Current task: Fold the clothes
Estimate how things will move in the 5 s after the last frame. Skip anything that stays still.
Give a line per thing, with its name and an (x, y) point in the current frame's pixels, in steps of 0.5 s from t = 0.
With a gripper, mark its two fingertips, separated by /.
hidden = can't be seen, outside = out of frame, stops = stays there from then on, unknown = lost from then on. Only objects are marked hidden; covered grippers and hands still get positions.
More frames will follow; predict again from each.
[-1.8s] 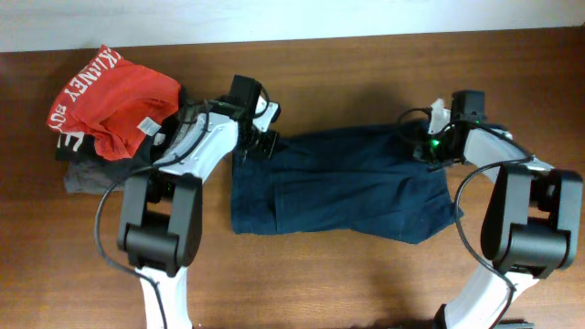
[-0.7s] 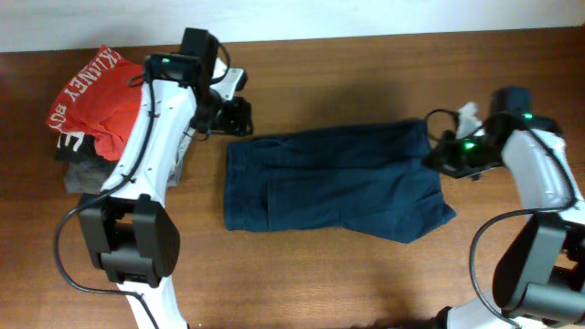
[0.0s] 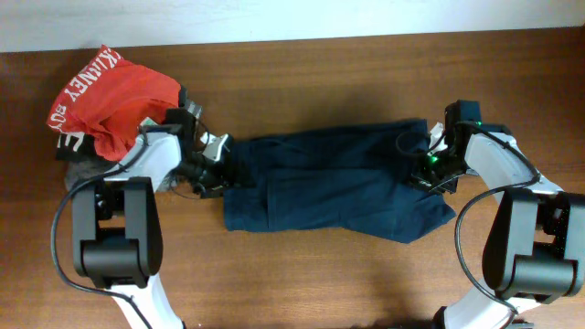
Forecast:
navy blue shorts: (339, 181) (350, 180) (355, 180) (340, 178) (323, 167) (284, 164) (298, 157) (313, 153) (304, 151) (296, 149) (288, 143)
robot's left gripper: (232, 193)/(256, 185) (259, 193)/(267, 190) (261, 192)/(261, 192) (242, 172)/(242, 172) (277, 143)/(278, 143) (226, 132)/(226, 132) (244, 111)/(244, 111) (298, 143)/(298, 143) (201, 116)/(202, 116) (244, 104)/(245, 104) (304, 137)/(304, 137)
robot's right gripper: (405, 182)/(415, 186) (407, 183)/(414, 186) (402, 172)/(409, 174) (379, 186)/(386, 188) (368, 189)/(375, 190) (380, 188)/(387, 190) (404, 153)/(411, 155) (423, 153)/(430, 156) (441, 156)/(448, 159) stops

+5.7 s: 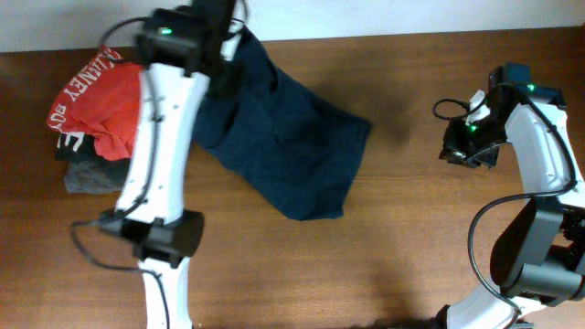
navy blue shorts: (277, 133) (268, 132) (300, 147) (303, 143) (303, 143) (303, 143) (302, 143) (302, 143) (305, 144) (312, 147) (315, 148)
robot's left gripper: (210, 87)/(210, 87) (224, 89)/(224, 89) (291, 126)/(291, 126) (318, 124)/(326, 124) (337, 127)/(346, 128) (261, 75)/(274, 75) (243, 110)/(255, 110) (252, 112)/(267, 114) (264, 144)/(267, 145) (264, 150)/(268, 150) (261, 152)/(268, 152)
robot's right gripper: (441, 157)/(448, 160) (441, 157)/(448, 160) (441, 157)/(448, 160) (433, 156)/(440, 159) (432, 156)/(439, 158) (347, 117)/(352, 116) (318, 155)/(324, 155) (355, 156)/(360, 157) (307, 155)/(309, 155) (323, 186)/(325, 186) (333, 100)/(334, 100)

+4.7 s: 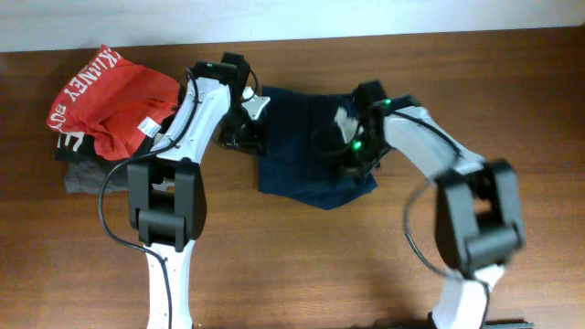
navy blue shorts: (315, 148) (315, 148) (322, 149) (325, 168) (329, 179) (330, 181) (335, 181) (347, 178) (318, 145) (230, 43) (110, 57)
robot's left gripper: (260, 153)/(264, 153) (267, 153)/(277, 155) (269, 168)/(280, 171) (279, 141)/(288, 144) (226, 129)/(249, 127) (257, 185)/(276, 177) (286, 193)/(305, 177) (310, 183)/(323, 175) (314, 175)/(315, 174) (226, 39)/(228, 39) (102, 61)/(105, 58)
robot's right gripper: (332, 170)/(334, 170) (326, 92)/(327, 91) (350, 125)/(351, 125) (356, 181)/(356, 181) (366, 177)/(367, 177) (357, 166)/(357, 166) (356, 171)/(356, 171) (358, 172)/(358, 172) (367, 187)/(368, 187) (399, 128)/(399, 128) (400, 132)/(400, 132)

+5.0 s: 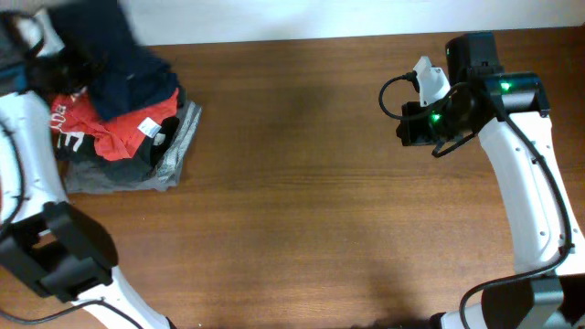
navy blue shorts: (110, 57) (94, 90) (89, 109) (83, 119) (76, 122) (127, 96) (256, 108) (333, 132) (406, 167) (340, 135) (324, 121)
robot's left gripper: (102, 61)/(105, 58) (65, 124)/(75, 105) (64, 165)/(88, 131) (16, 140)/(54, 105) (36, 119)/(37, 118) (138, 54)/(140, 54) (280, 68)/(282, 70) (330, 92)/(332, 94) (426, 165)/(428, 167) (363, 93)/(365, 93) (358, 91)/(359, 91)
robot's right gripper: (400, 132)/(400, 132) (400, 133)/(400, 133) (400, 135)/(400, 135) (400, 134)/(400, 134) (400, 133)/(400, 133) (400, 133)/(400, 133) (413, 132)/(414, 132) (479, 128)/(479, 128) (492, 132)/(493, 132) (493, 129)/(493, 129) (444, 131)/(457, 134)

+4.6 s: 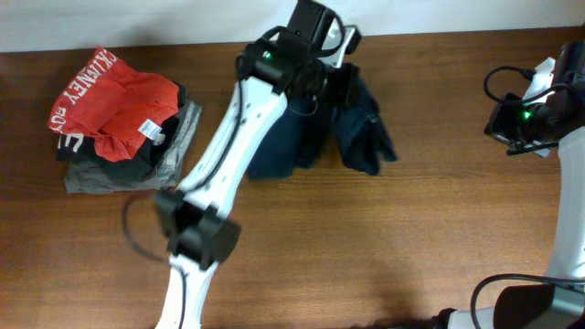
navy blue shorts: (320, 125) (324, 120) (319, 101) (314, 81) (310, 78) (306, 78) (303, 78) (298, 72) (294, 73) (271, 85) (267, 118)
robot's left gripper: (356, 93)/(357, 94) (361, 87)/(362, 87) (360, 81)/(361, 81) (339, 42)/(341, 42) (325, 38)/(327, 39) (324, 18)/(327, 19) (325, 14)/(328, 15) (323, 11)/(326, 12) outside (283, 9)/(285, 10) (276, 51)/(278, 52)
robot's right gripper: (492, 129)/(493, 129) (417, 135)/(434, 135) (368, 135)/(389, 116) (344, 132)/(367, 97) (388, 82)/(426, 66) (401, 67)/(401, 79) (393, 61)/(388, 73) (353, 62)/(349, 61) (355, 56)/(352, 58) (393, 39)/(403, 66) (451, 115)/(495, 134)

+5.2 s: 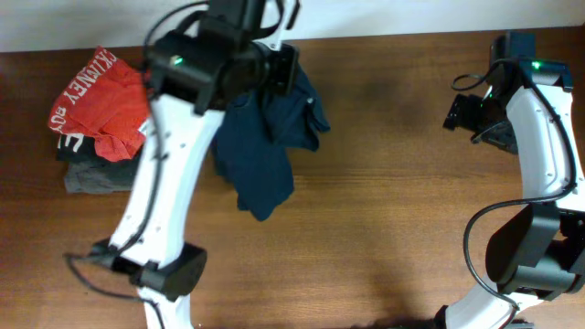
navy blue shorts: (265, 132) (308, 125) (322, 136) (337, 162) (336, 173) (336, 169) (337, 170) (337, 170) (338, 172) (358, 153) (369, 139)
robot's left gripper: (288, 68)/(290, 68) (330, 99)/(332, 100) (358, 103)/(360, 104) (354, 130)/(355, 131) (360, 160)/(363, 161) (303, 105)/(324, 99) (298, 131)/(313, 130) (286, 122)/(313, 140) (319, 163)/(339, 182) (366, 151)/(367, 151) (376, 106)/(377, 107)
robot's right gripper: (454, 129)/(500, 146) (449, 131)/(495, 145) (449, 131)/(495, 145) (446, 124)/(489, 141) (453, 123)/(494, 144) (453, 122)/(494, 143) (450, 123)/(492, 142) (439, 110)/(480, 123) (458, 104)/(503, 118) (478, 100)/(523, 119) (517, 103)/(558, 133)

